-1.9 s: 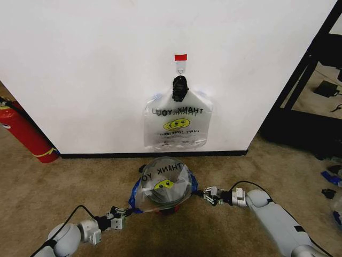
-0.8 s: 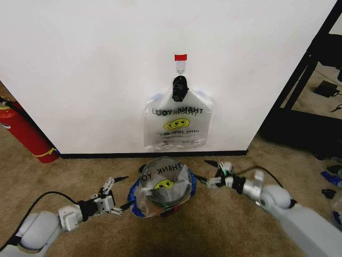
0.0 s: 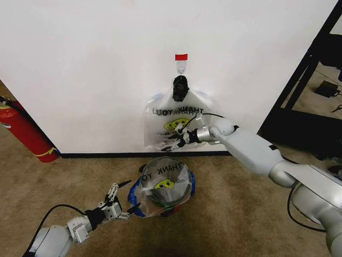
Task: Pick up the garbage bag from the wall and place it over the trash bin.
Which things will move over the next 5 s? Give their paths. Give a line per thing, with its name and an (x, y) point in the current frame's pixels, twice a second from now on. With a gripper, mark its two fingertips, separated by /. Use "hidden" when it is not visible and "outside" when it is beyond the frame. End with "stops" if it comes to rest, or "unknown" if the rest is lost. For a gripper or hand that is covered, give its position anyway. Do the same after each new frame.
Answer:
clear smiley plastic bag with blue handles: (162, 187) (162, 187) (161, 185) (160, 183) (158, 180) (152, 175) (153, 174) (149, 176) (146, 175) (151, 173) (150, 176)
red and black trash bin: (167, 186) (167, 186) (166, 184) (165, 182) (164, 179) (152, 178) (152, 178) (153, 178) (151, 176) (155, 175) (153, 178)
robot's left gripper: (130, 181)/(139, 202) (131, 180)/(140, 201) (131, 182)/(140, 202) (130, 182)/(140, 201) (129, 180)/(139, 200) (120, 163)/(134, 181) (128, 164)/(143, 185) (118, 174)/(128, 194) (108, 171)/(118, 190) (112, 170)/(122, 192) (141, 174)/(154, 179)
robot's right gripper: (168, 139)/(163, 149) (171, 154)/(169, 166) (169, 162)/(168, 170) (166, 164)/(166, 165) (165, 158)/(165, 158) (169, 163)/(169, 163) (175, 172)/(175, 172) (168, 163)/(168, 163) (172, 162)/(172, 162) (175, 163)/(175, 163) (176, 166)/(175, 166)

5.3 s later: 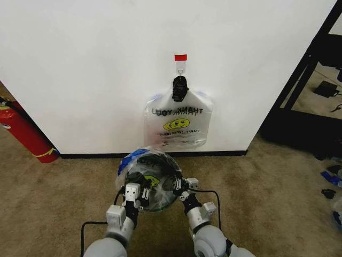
clear smiley plastic bag with blue handles: (149, 179) (140, 183) (136, 191) (137, 195) (139, 193) (136, 193) (133, 196) (132, 199) (137, 191) (151, 180) (151, 180)
red and black trash bin: (153, 180) (148, 184) (143, 188) (142, 191) (143, 190) (141, 188) (138, 190) (137, 192) (141, 187) (152, 181) (153, 181)
robot's left gripper: (144, 180)/(149, 181) (138, 181)/(138, 181) (138, 179)/(138, 179) (135, 172)/(135, 172) (130, 171)/(131, 171) (140, 182)/(141, 182) (145, 183)/(145, 183) (148, 170)/(149, 170) (146, 183)/(146, 183) (138, 169)/(145, 172) (120, 162)/(139, 169)
robot's right gripper: (175, 169)/(175, 169) (169, 171)/(169, 171) (164, 175)/(164, 175) (161, 178)/(161, 178) (165, 172)/(165, 172) (163, 171)/(163, 171) (160, 175)/(160, 175) (156, 179)/(156, 179) (162, 172)/(161, 172) (174, 169)/(174, 169) (174, 169)/(174, 169)

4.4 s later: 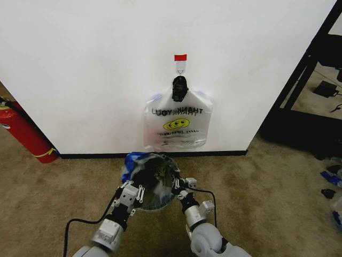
clear smiley plastic bag with blue handles: (151, 180) (151, 180) (151, 180) (149, 183) (149, 188) (149, 190) (152, 186) (158, 191) (162, 196) (162, 197) (159, 198)
red and black trash bin: (152, 181) (153, 181) (153, 182) (151, 186) (152, 189) (151, 193) (157, 187) (164, 189) (167, 192) (165, 195) (163, 195)
robot's left gripper: (140, 172)/(145, 174) (123, 162)/(140, 169) (122, 161)/(131, 164) (121, 156)/(121, 156) (116, 160)/(116, 160) (121, 156)/(123, 157) (114, 154)/(126, 163) (122, 155)/(132, 176) (137, 168)/(139, 189) (143, 177)/(143, 185) (136, 177)/(136, 177)
robot's right gripper: (173, 169)/(173, 169) (174, 169)/(174, 169) (173, 170)/(173, 170) (173, 174)/(173, 174) (173, 177)/(173, 177) (171, 180)/(170, 180) (176, 170)/(176, 171) (182, 169)/(182, 169) (180, 172)/(180, 172) (178, 173)/(178, 173) (176, 173)/(176, 173)

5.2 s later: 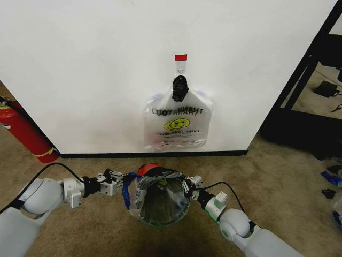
clear smiley plastic bag with blue handles: (157, 198) (157, 199) (158, 200) (158, 201) (158, 204) (157, 207) (159, 206) (156, 202) (150, 201) (151, 190) (153, 184)
red and black trash bin: (163, 194) (163, 195) (163, 197) (163, 198) (163, 200) (161, 201) (160, 202) (159, 203) (154, 202) (156, 192) (157, 186)
robot's left gripper: (135, 175)/(135, 175) (132, 169)/(132, 169) (129, 167)/(129, 167) (129, 172)/(126, 182) (137, 175)/(130, 195) (137, 184)/(134, 193) (138, 183)/(138, 183) (133, 167)/(133, 167) (128, 171)/(128, 171) (124, 167)/(124, 167) (101, 147)/(109, 155)
robot's right gripper: (176, 173)/(176, 173) (175, 174)/(175, 174) (175, 175)/(175, 175) (175, 177)/(175, 177) (174, 178)/(174, 178) (172, 180)/(172, 180) (171, 180)/(171, 180) (172, 182)/(172, 182) (170, 180)/(170, 180) (173, 173)/(172, 173) (175, 172)/(175, 172)

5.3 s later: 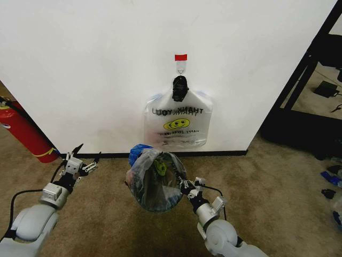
clear smiley plastic bag with blue handles: (156, 179) (159, 177) (162, 175) (162, 173) (162, 173) (161, 172) (160, 172) (162, 175) (170, 181) (175, 183) (176, 183)
red and black trash bin: (159, 182) (162, 181) (164, 178) (164, 177) (163, 176) (163, 176) (162, 177) (163, 179) (170, 182) (174, 184) (175, 184)
robot's left gripper: (80, 146)/(99, 152) (103, 154)/(122, 160) (121, 162)/(135, 168) (133, 163)/(144, 167) (136, 163)/(140, 165) (135, 165)/(135, 165) (134, 166)/(134, 166) (118, 175)/(125, 180) (95, 182)/(113, 191) (97, 183)/(117, 193) (97, 185)/(116, 195)
robot's right gripper: (178, 172)/(178, 172) (180, 173)/(180, 173) (186, 170)/(186, 170) (184, 170)/(184, 170) (183, 168)/(183, 168) (183, 167)/(183, 167) (180, 168)/(180, 168) (183, 170)/(183, 170) (195, 179)/(194, 179) (199, 180)/(194, 178) (204, 180)/(190, 175)

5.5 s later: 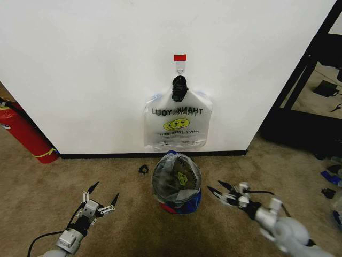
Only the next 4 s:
robot's right gripper: (216, 180)/(207, 184) (196, 195)/(194, 204) (198, 197)/(198, 206) (199, 192)/(197, 197) (200, 196)/(199, 199) (202, 194)/(201, 196) (205, 194)/(203, 200) (199, 191)/(199, 193) (200, 195)/(200, 195)

